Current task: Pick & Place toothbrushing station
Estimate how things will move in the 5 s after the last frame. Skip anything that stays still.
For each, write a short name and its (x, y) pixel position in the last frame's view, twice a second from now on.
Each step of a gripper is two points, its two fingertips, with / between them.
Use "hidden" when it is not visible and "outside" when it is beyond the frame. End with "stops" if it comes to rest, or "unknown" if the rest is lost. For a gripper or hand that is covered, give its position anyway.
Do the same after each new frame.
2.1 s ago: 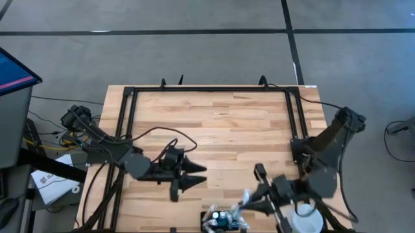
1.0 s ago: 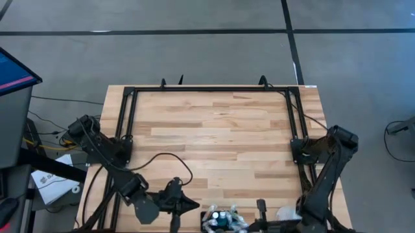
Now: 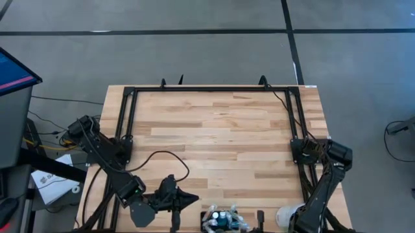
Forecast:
plastic-wrapped toothbrush: hidden hidden (232, 230) (233, 230) (233, 229) (232, 228) (229, 226) (226, 229) (223, 230) stops
robot's right gripper: outside outside outside outside outside outside (226, 228)/(226, 227) (225, 230)/(225, 230) stops

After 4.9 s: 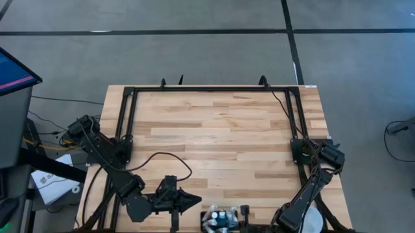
plastic-wrapped toothbrush: (222, 230) (221, 232) (220, 232) (220, 232) (219, 231) (222, 231) (223, 230) (225, 228) (227, 225) (229, 224) (230, 223)
robot's left gripper: (202, 199)/(202, 199) (202, 199)/(202, 199) (202, 199)/(202, 199) (202, 199)/(202, 199) (202, 209)/(202, 209) (202, 207)/(202, 207) stops

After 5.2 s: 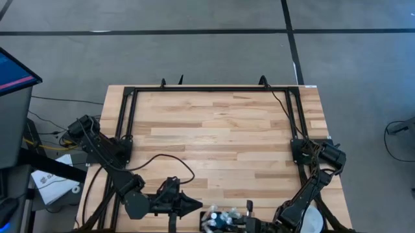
robot's right gripper: (224, 223)/(224, 222) (224, 223)/(224, 222) (225, 227)/(226, 219) (224, 232)/(225, 222) (223, 231)/(224, 222) (224, 228)/(224, 224) (227, 227)/(227, 226) (228, 224)/(228, 223) (228, 222)/(228, 220) (227, 225)/(228, 219) (225, 229)/(228, 217)

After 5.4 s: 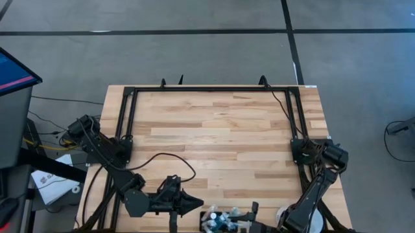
robot's left gripper: (204, 203)/(204, 203) (204, 201)/(204, 201) (206, 193)/(207, 193) (218, 180)/(218, 180) (211, 141)/(211, 141) (213, 140)/(213, 140) (211, 134)/(211, 134) (199, 121)/(199, 121) (191, 118)/(191, 118) stops
robot's right gripper: (226, 229)/(228, 218) (229, 213)/(230, 206) (239, 191)/(239, 191) (243, 187)/(243, 187) (239, 183)/(239, 183) (239, 147)/(239, 147) (245, 136)/(245, 136) (251, 131)/(251, 131) (260, 125)/(260, 125) (266, 123)/(266, 123) (265, 126)/(265, 126)

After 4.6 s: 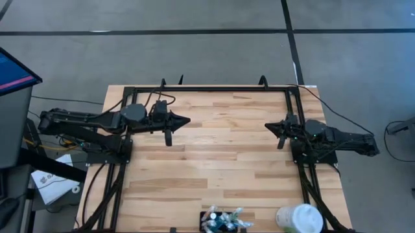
robot's left gripper: (191, 120)/(191, 120) (190, 119)/(190, 119) (189, 120)/(189, 120) (189, 120)/(189, 120) (189, 120)/(189, 120) (189, 125)/(189, 125) (175, 135)/(175, 135) (158, 136)/(158, 136) (156, 138)/(156, 138) (159, 149)/(159, 149) (162, 147)/(162, 147)
robot's right gripper: (265, 124)/(265, 124) (264, 127)/(264, 127) (262, 133)/(262, 133) stops

